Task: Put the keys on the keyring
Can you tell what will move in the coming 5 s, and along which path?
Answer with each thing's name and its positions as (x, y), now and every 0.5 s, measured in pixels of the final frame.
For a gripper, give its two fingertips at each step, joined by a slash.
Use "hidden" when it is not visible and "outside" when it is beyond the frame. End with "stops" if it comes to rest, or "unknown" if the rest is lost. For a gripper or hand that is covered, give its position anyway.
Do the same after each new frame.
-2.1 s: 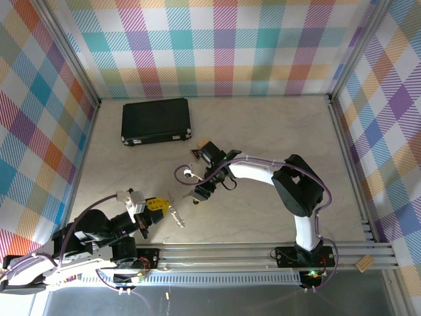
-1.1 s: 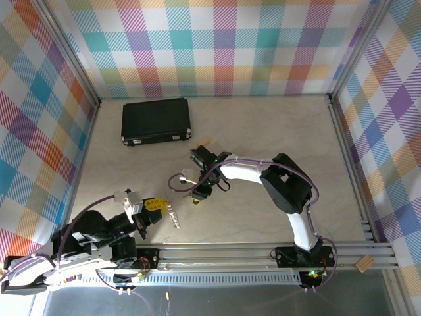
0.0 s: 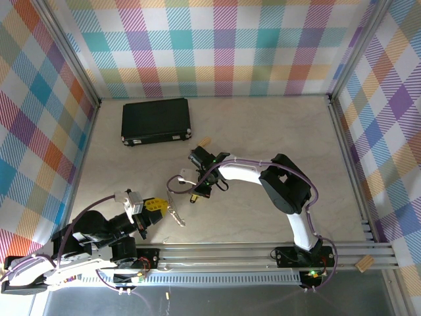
keyring with silver charm: (174, 211) (174, 212) (187, 212) (182, 211) (180, 211) (182, 211) (181, 211) (182, 211) (179, 211) stops
key with black head: (194, 197) (196, 197) (209, 203) (226, 213) hidden (230, 214) stops
robot's left gripper: (168, 202)/(168, 203) (168, 203)/(168, 203) (179, 202)/(179, 202) (178, 202)/(178, 202) (175, 202)/(175, 202) (175, 202)/(175, 202) (174, 202)/(174, 202) (174, 203)/(174, 203) (174, 202)/(174, 203) (174, 202)/(174, 203) (170, 201)/(170, 201)
robot's right gripper: (195, 193)/(195, 192) (197, 192)/(197, 191) (212, 195)/(212, 195) (228, 208)/(229, 208) (224, 210)/(230, 206) (225, 210)/(230, 205) (222, 209)/(225, 205) (224, 209)/(226, 207) (226, 207)/(227, 207) (228, 210)/(228, 210) (225, 206)/(233, 200)

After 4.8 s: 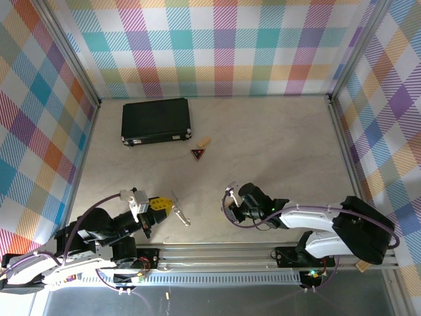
keyring with silver charm: (179, 210) (175, 211) (168, 208) (161, 205) (157, 204) (161, 206) (163, 208) (161, 205) (160, 204) (159, 205) (161, 208)
robot's left gripper: (172, 202)/(172, 202) (170, 201)/(170, 201) (154, 195)/(154, 195) (152, 196)/(153, 196) (153, 196)/(153, 196) stops
robot's right gripper: (225, 209)/(228, 207) (222, 196)/(233, 187) (226, 210)/(233, 202) (224, 215)/(229, 209) (224, 215)/(228, 210) (226, 212)/(228, 210) (229, 214)/(229, 214) (221, 215)/(222, 214) (217, 214)/(223, 207) stops

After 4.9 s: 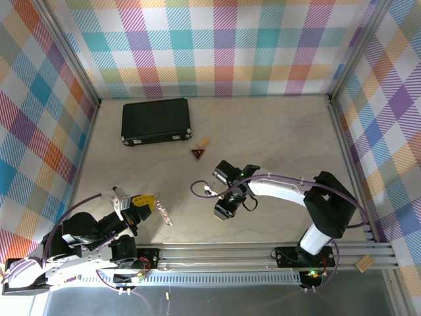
keyring with silver charm: (161, 208) (161, 207) (162, 207) (162, 207) (162, 207) (163, 209) (164, 211) (170, 211) (180, 211) (189, 211) (190, 215)
key with black head: (228, 214) hidden hidden hidden (230, 215) (230, 216) (230, 217) (227, 215) (224, 211) (220, 209) (216, 213)
robot's left gripper: (155, 198)/(155, 198) (156, 199)/(156, 199) (156, 199)/(156, 199) (156, 199)/(156, 199) (157, 200)/(157, 200) (157, 200)/(157, 201) (157, 200)/(157, 201) (158, 199)/(158, 199) (174, 197)/(174, 197) (183, 199)/(183, 199) (183, 204)/(183, 204)
robot's right gripper: (219, 216)/(224, 209) (220, 217)/(224, 210) (218, 214)/(222, 208) (220, 215)/(224, 209) (220, 215)/(222, 211) (220, 216)/(222, 213) (221, 215)/(221, 214) (220, 214)/(220, 214) (221, 210)/(221, 209) (220, 203)/(220, 203) (214, 209)/(214, 208)

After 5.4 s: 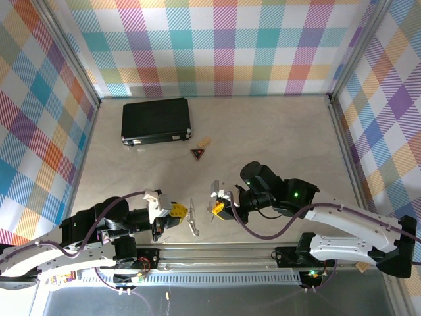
keyring with silver charm: (192, 219) (195, 213) (179, 215) (179, 207) (181, 207) (179, 212) (179, 209) (181, 208) (181, 210) (179, 210) (178, 209)
key with black head: (213, 216) (210, 207) (228, 210) stops
robot's left gripper: (188, 211)/(188, 211) (188, 206)/(188, 207) (175, 200)/(175, 201) stops
robot's right gripper: (214, 212)/(214, 212) (210, 202)/(210, 201) (225, 204)/(225, 204) (223, 206)/(224, 204) (222, 206)/(225, 202) (221, 209)/(226, 204) (221, 207)/(224, 204) (220, 207)/(223, 204) (221, 207)/(224, 204) (224, 207)/(226, 204) (225, 207)/(228, 204)

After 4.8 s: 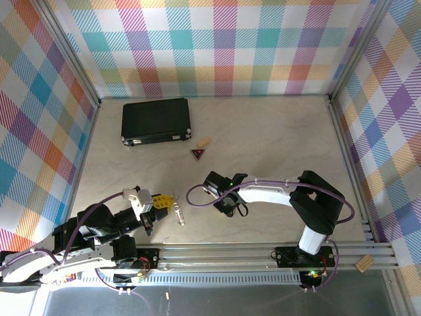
keyring with silver charm: (178, 209) (178, 209) (178, 210) (180, 210) (182, 211) (190, 213) (196, 216) stops
key with black head: (228, 212) (228, 212) (228, 212) (230, 213) (219, 208) (212, 209) (208, 210) (205, 209) (202, 209) stops
robot's left gripper: (174, 199)/(174, 199) (174, 199)/(174, 199) (174, 199)/(174, 199) (174, 199)/(174, 199) (176, 200)/(176, 200) (189, 206)/(189, 206) stops
robot's right gripper: (224, 207)/(227, 204) (225, 207)/(229, 203) (227, 205)/(228, 204) (227, 204)/(227, 204) (217, 203)/(217, 202) (211, 206)/(211, 206) (209, 204)/(209, 204) (206, 205)/(206, 204) (203, 207)/(203, 206) stops

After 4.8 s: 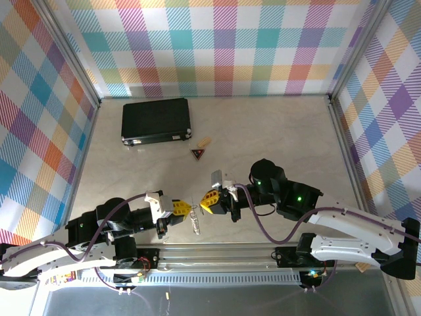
keyring with silver charm: (194, 217) (195, 215) (194, 216) (193, 215) (188, 208) (185, 207) (182, 206) stops
key with black head: (201, 209) (201, 209) (201, 210) (202, 210) (215, 210) (233, 213) (230, 213) (226, 211) stops
robot's left gripper: (191, 207)/(191, 208) (191, 207)/(191, 208) (191, 207)/(191, 208) (191, 207)/(191, 207) (182, 198)/(182, 198) (178, 195)/(178, 195) stops
robot's right gripper: (202, 205)/(202, 204) (202, 205)/(202, 205) (201, 206)/(201, 206) (202, 206)/(202, 205) (213, 204)/(213, 204) (229, 206)/(229, 206) (225, 206)/(225, 206) (220, 204)/(221, 204) (218, 205)/(220, 203) (216, 205)/(221, 201) (217, 206)/(223, 202)

